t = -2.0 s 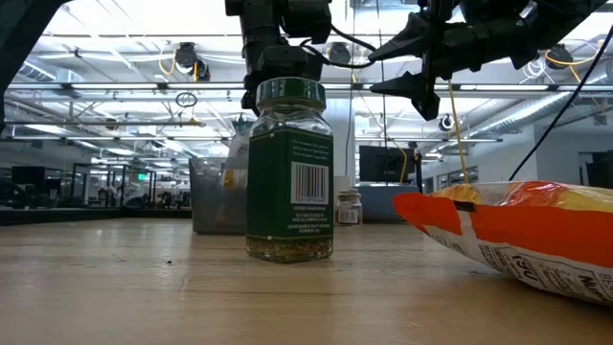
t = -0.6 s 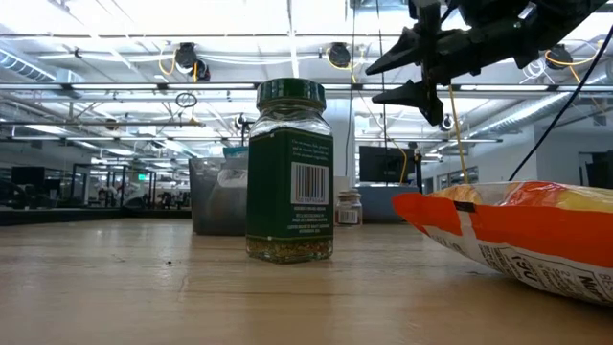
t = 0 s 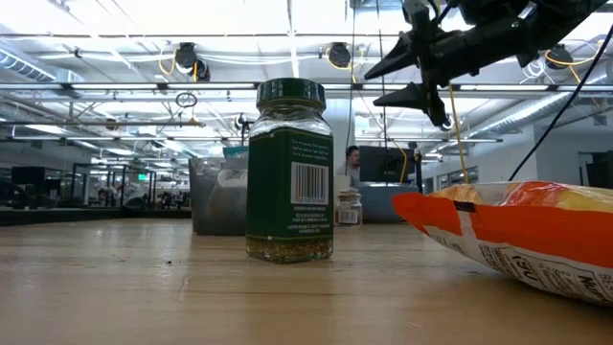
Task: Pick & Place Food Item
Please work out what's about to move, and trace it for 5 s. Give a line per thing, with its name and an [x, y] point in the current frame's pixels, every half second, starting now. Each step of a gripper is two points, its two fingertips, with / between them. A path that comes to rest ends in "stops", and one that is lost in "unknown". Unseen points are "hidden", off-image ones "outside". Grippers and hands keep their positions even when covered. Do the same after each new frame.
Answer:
robot's left gripper: outside outside outside outside outside outside [230, 5]/outside [230, 6]/outside [231, 11]/outside [231, 14]/outside [232, 18]/outside
robot's right gripper: [361, 80]/[369, 103] [361, 77]/[369, 101] [361, 77]/[369, 101] [360, 75]/[367, 97] [361, 50]/[361, 76] [352, 48]/[354, 64] [338, 147]/[345, 156] [342, 145]/[353, 153] [355, 154]/[369, 167] [360, 178]/[378, 187] [350, 212]/[368, 218]

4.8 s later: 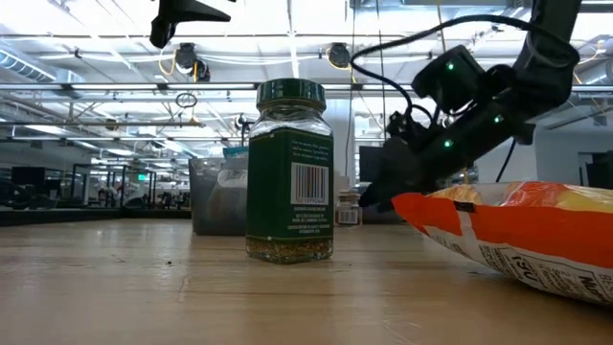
small clear spice jar: [349, 208] [345, 208] [341, 208] [338, 208] [336, 209] [334, 209] [332, 209] [334, 192] [333, 116] [333, 87] [340, 180]
robot's left gripper: [232, 19]/[237, 0] [232, 18]/outside [232, 18]/outside [232, 18]/outside [232, 18]/outside [232, 18]/outside [231, 22]/[236, 3] [231, 22]/[236, 4] [229, 32]/[235, 15] [262, 41]/[267, 24] [290, 42]/[294, 23]
robot's right gripper: [355, 206]/[374, 212] [334, 226]/[354, 230] [328, 225]/[351, 227] [324, 215]/[346, 218] [327, 225]/[343, 228] [324, 225]/[337, 229] [323, 224]/[334, 227] [325, 208]/[334, 211] [334, 128]/[340, 136] [332, 55]/[337, 67] [332, 52]/[335, 60]

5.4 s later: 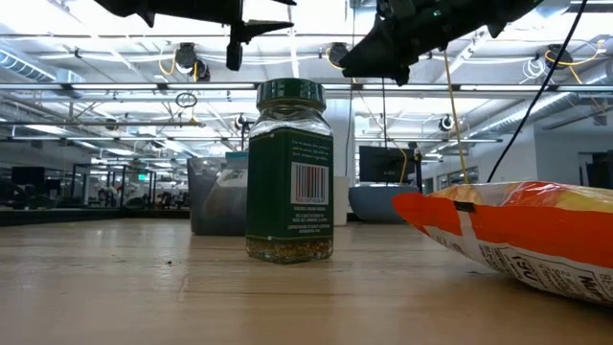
robot's left gripper: [293, 22]/[295, 3] [293, 25]/outside [293, 29]/outside [296, 4]/outside outside outside outside [237, 49]/outside [245, 109]/[295, 65] [278, 122]/[320, 89] [283, 144]/[323, 113]
robot's right gripper: [337, 66]/[340, 74] [337, 67]/[343, 81] [337, 67]/[344, 84] [338, 64]/[344, 86] [348, 4]/[346, 33] [336, 14]/[340, 44] outside/[348, 41] [398, 7]/[382, 53] [413, 28]/[394, 71] [425, 57]/[407, 99] [426, 58]/[406, 98]

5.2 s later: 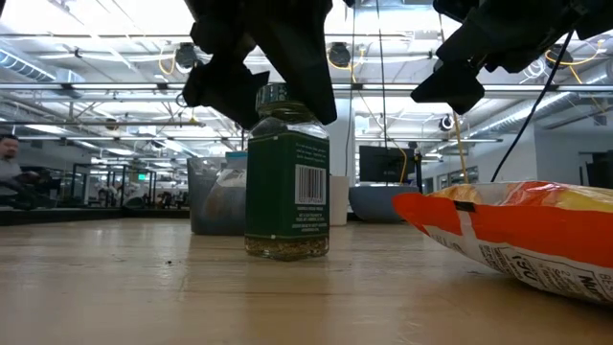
green-labelled spice jar: [287, 172] [289, 166] [266, 138] [223, 41] [200, 69] [213, 114] [220, 146] [220, 163] hidden hidden hidden
robot's left gripper: [283, 148]/[323, 116] [288, 147]/[317, 123] [274, 125]/[301, 95] [226, 36]/[242, 12] [204, 66]/[217, 56] [216, 102]/[229, 99] [234, 134]/[245, 131] [233, 155]/[243, 154] [238, 168]/[248, 168] [236, 178]/[246, 177] [234, 179]/[247, 178]
robot's right gripper: [426, 59]/[406, 98] [426, 59]/[405, 98] [426, 60]/[405, 98] [416, 47]/[396, 87] [355, 38]/[353, 72] [343, 82]/[352, 105] [348, 101]/[359, 121] [354, 113]/[363, 131] stops

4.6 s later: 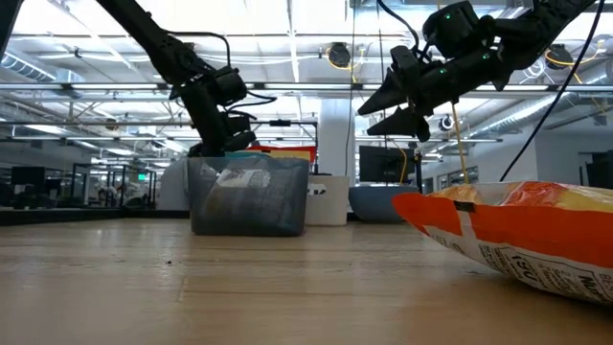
robot's left gripper: [236, 179]/[246, 178] [234, 179]/[248, 178] [234, 168]/[248, 166] [237, 102]/[250, 92] [214, 7]/outside outside outside outside outside outside outside
robot's right gripper: [356, 114]/[365, 133] [356, 114]/[365, 133] [356, 114]/[365, 133] [355, 113]/[364, 132] [353, 105]/[363, 124] [352, 31]/[354, 59] outside/[432, 6] [571, 56]/[549, 79] outside/[604, 206] outside outside

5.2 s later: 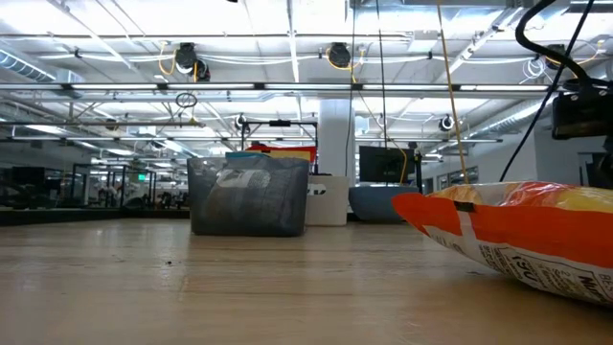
grey utensil: hidden hidden hidden hidden [471, 37] [439, 27] [396, 12] [367, 2] hidden hidden hidden
robot's right gripper: outside outside [611, 255]/[610, 255] [589, 229]/[589, 229] [467, 94]/[467, 94] outside outside outside outside outside outside

